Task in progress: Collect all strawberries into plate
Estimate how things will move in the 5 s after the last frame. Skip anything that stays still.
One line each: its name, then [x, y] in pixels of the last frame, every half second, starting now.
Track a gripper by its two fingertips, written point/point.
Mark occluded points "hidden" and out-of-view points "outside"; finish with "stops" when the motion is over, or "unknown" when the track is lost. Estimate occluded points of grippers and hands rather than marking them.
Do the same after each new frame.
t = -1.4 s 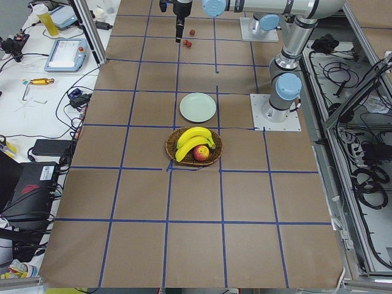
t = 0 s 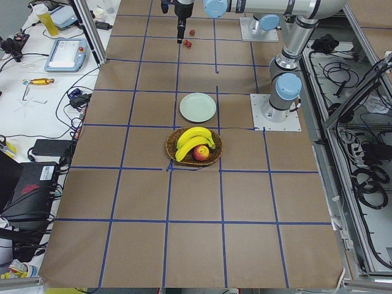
robot's right gripper: outside outside outside outside outside [186, 19]/[186, 11] [188, 30]/[187, 22] [191, 34]/[190, 26] [193, 35]/[191, 27] [193, 35]/[192, 31] [189, 32]/[188, 29]

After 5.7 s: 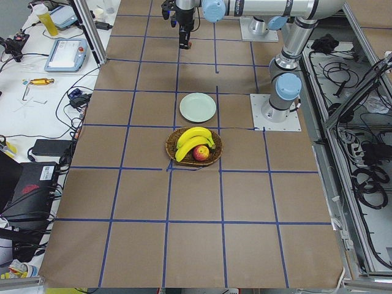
red strawberry: [186, 47] [189, 55] [192, 63] [194, 69] stops
red strawberry: hidden hidden hidden hidden hidden [186, 42] [186, 42] [186, 42] [187, 47] [190, 56] [196, 66]
robot's right gripper: [186, 49]/[187, 46] [192, 69]/[193, 66] [192, 69]/[193, 62] [181, 52]/[186, 44] [184, 44]/[190, 37] [184, 42]/[191, 36] [185, 44]/[190, 39] [184, 44]/[188, 41] [180, 42]/[182, 39] [184, 55]/[186, 52] [200, 75]/[200, 72]

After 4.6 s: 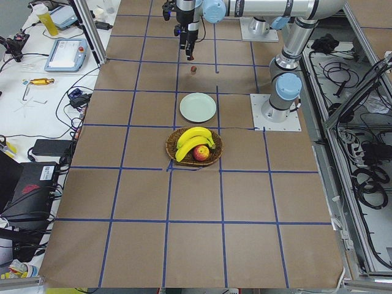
red strawberry: [191, 58] [198, 69] [203, 76] stops
red strawberry: hidden hidden hidden hidden [189, 45] [189, 45] [188, 48] [187, 55] [186, 62] [190, 74] [189, 77]
robot's right gripper: [190, 62]/[191, 59] [201, 77]/[202, 74] [198, 72]/[200, 65] [190, 49]/[193, 40] [191, 47]/[193, 39] [191, 48]/[192, 40] [189, 47]/[189, 44] [183, 47]/[183, 45] [187, 65]/[188, 63] [191, 76]/[192, 73] [190, 65]/[192, 58]

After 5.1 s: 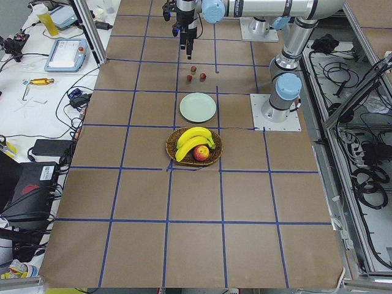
robot's left gripper: [183, 50]/[184, 38] [183, 50]/[184, 38] [183, 50]/[184, 38] [183, 50]/[184, 38] [183, 51]/[184, 39] [184, 52]/[185, 40] [182, 60]/[183, 48] [184, 73]/[184, 62] [188, 81]/[187, 71] [189, 82]/[189, 76] [185, 81]/[185, 78]
robot's right gripper: [190, 61]/[191, 54] [184, 35]/[185, 27] [185, 15]/[185, 8] outside outside outside stops

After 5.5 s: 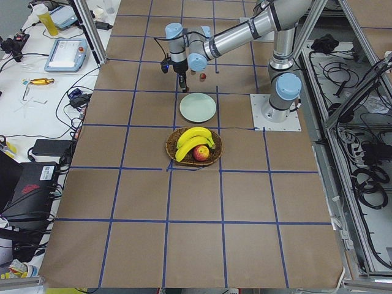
red strawberry: [186, 89] [197, 105] [198, 107] stops
robot's left gripper: [185, 92]/[185, 89] [196, 103]/[196, 99] [192, 85]/[192, 76] [196, 76]/[196, 67] [198, 79]/[198, 73] [200, 79]/[200, 77] [200, 78]/[200, 77] [201, 78]/[201, 77] [203, 79]/[203, 75] [206, 80]/[206, 77] [202, 80]/[202, 77]

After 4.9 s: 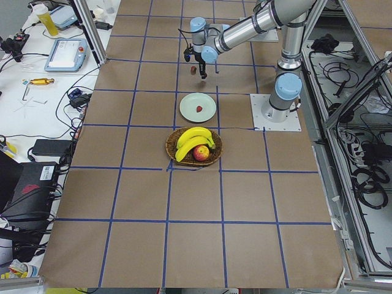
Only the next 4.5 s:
red strawberry: [194, 69] [194, 69] [194, 69] [194, 69] [194, 69] [194, 69] [192, 75] [191, 86] [195, 100] [195, 100]
red strawberry: [204, 75] [203, 84] [203, 93] [202, 99] stops
robot's left gripper: [203, 79]/[203, 76] [197, 94]/[198, 90] [197, 99]/[198, 91] [191, 77]/[191, 66] [191, 70]/[191, 59] [193, 74]/[193, 65] [192, 73]/[192, 69] [189, 90]/[190, 87] [196, 105]/[197, 101] [187, 91]/[190, 79]

